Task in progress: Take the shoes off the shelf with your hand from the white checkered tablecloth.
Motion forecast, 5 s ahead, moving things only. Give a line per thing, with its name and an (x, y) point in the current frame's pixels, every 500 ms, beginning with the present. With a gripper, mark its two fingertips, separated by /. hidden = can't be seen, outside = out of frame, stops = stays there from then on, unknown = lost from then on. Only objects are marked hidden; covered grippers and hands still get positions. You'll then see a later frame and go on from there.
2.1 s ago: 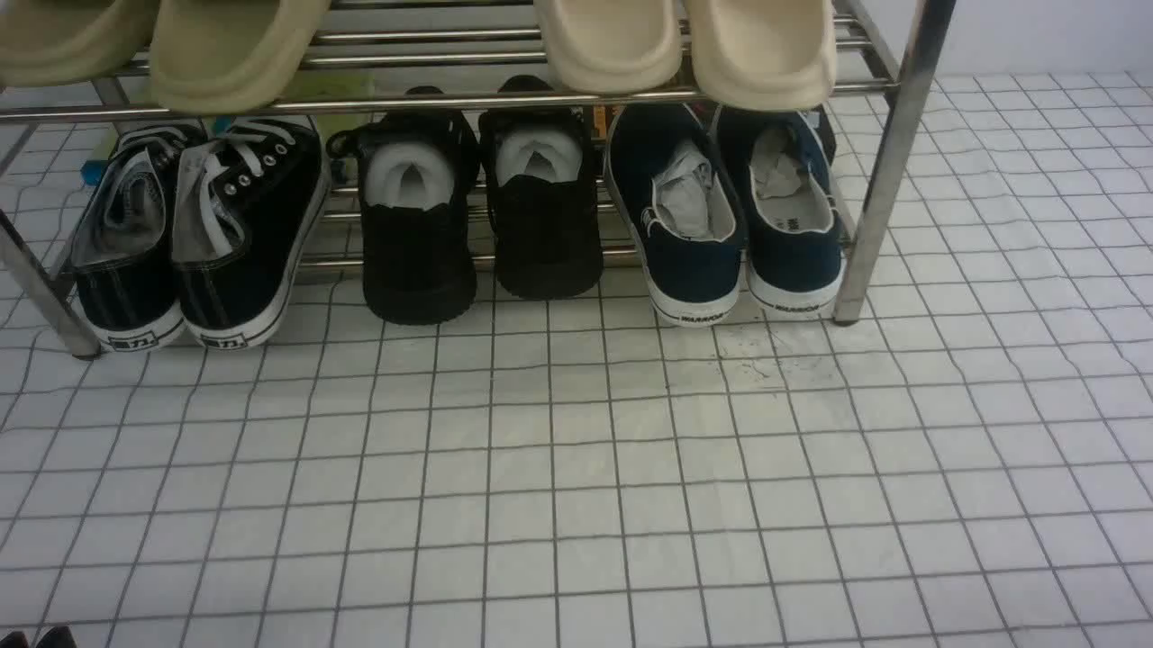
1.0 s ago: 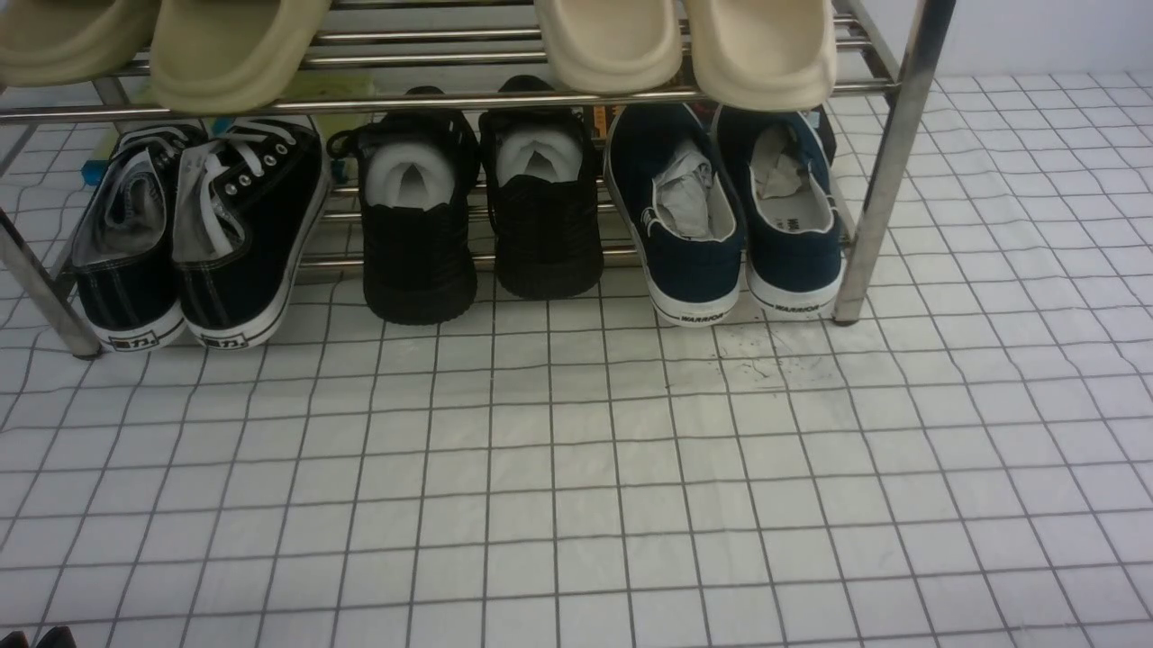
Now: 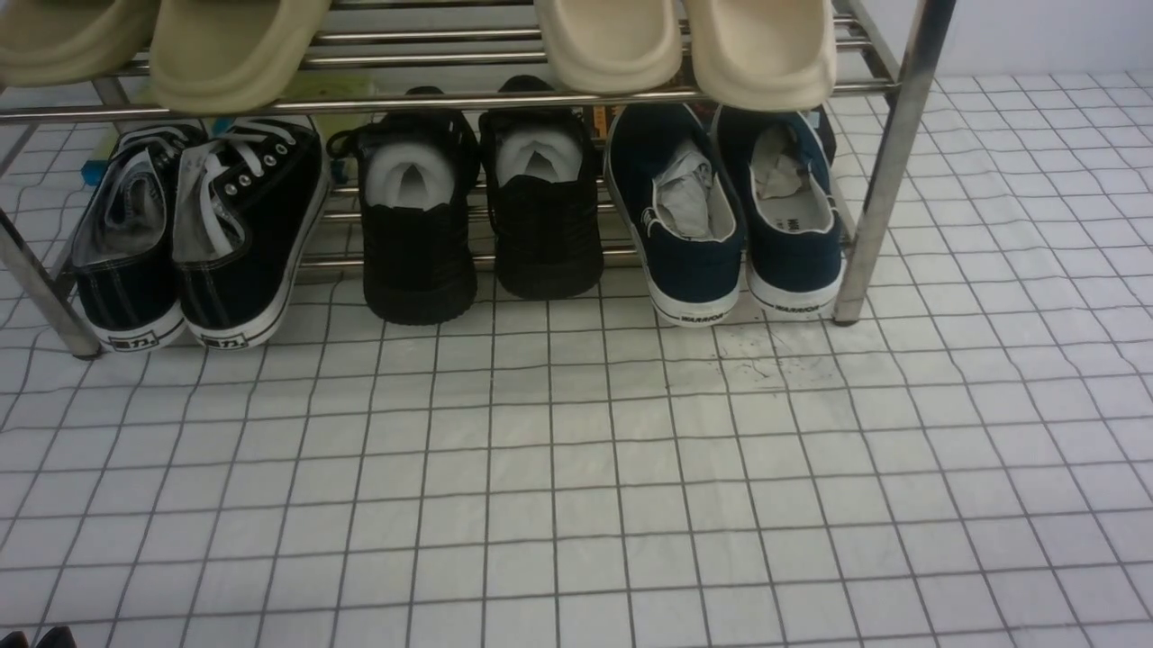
navy slip-on shoe: (674, 212) (674, 212) (674, 212) (674, 212) (681, 212) (711, 238) (742, 339) (730, 428) (698, 447) (672, 463) (672, 463)
robot's right gripper: outside (1032, 451)/(1049, 448) (659, 258)/(720, 233) (636, 237)/(690, 213) (648, 231)/(657, 227) (700, 224)/(707, 221) (739, 278)/(747, 274) (695, 451)/(704, 446) (644, 430)/(653, 427) (632, 429)/(657, 420) (755, 231)/(778, 223)

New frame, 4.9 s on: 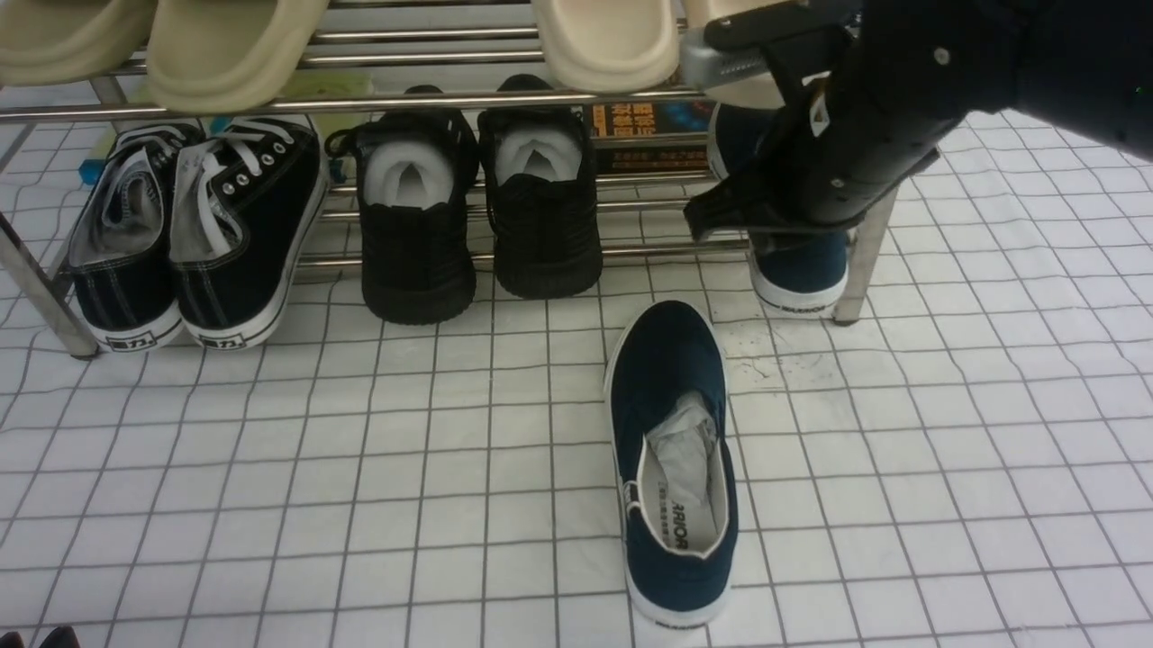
navy slip-on shoe: (784, 205) (784, 205) (827, 228) (871, 252) (897, 284) (851, 354) (818, 408) (809, 425) stops
robot's right gripper: (754, 240)/(764, 237) (719, 242)/(769, 217) (752, 230)/(760, 226) (805, 219)/(811, 217) (915, 303)/(921, 300) (835, 362)/(841, 360) (783, 438)/(813, 435) (966, 372)/(999, 359) outside (1119, 529)/(1120, 528) (1120, 563)/(1122, 561)

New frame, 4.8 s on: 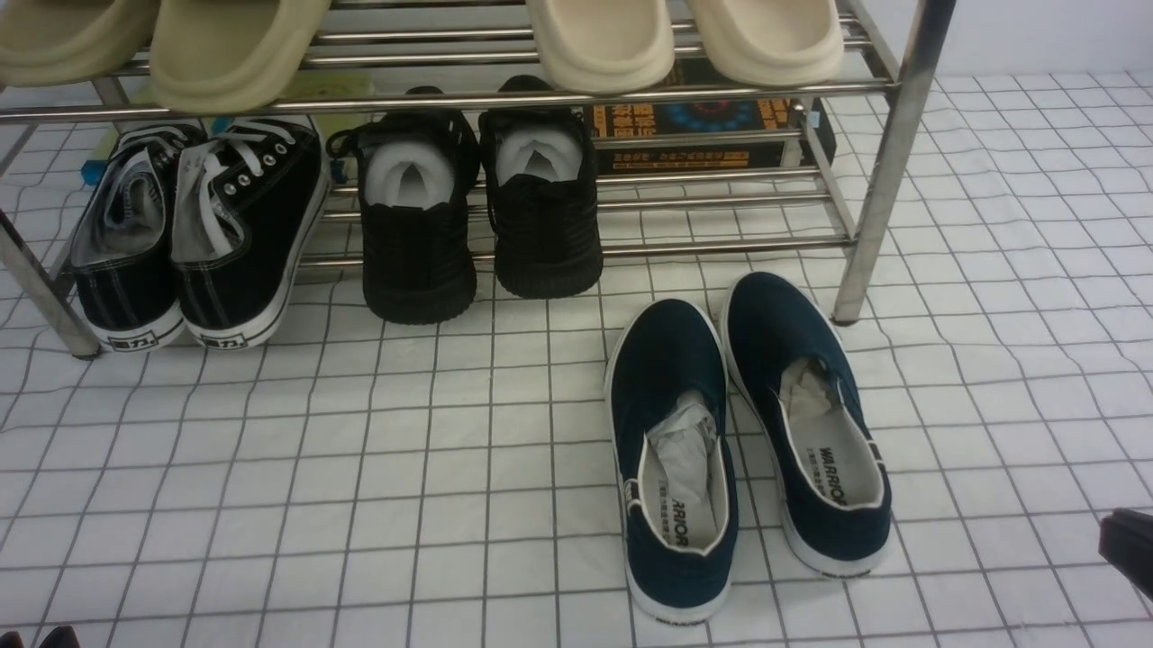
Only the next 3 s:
robot's right gripper: (1116, 541)/(1119, 540) outside outside outside stops

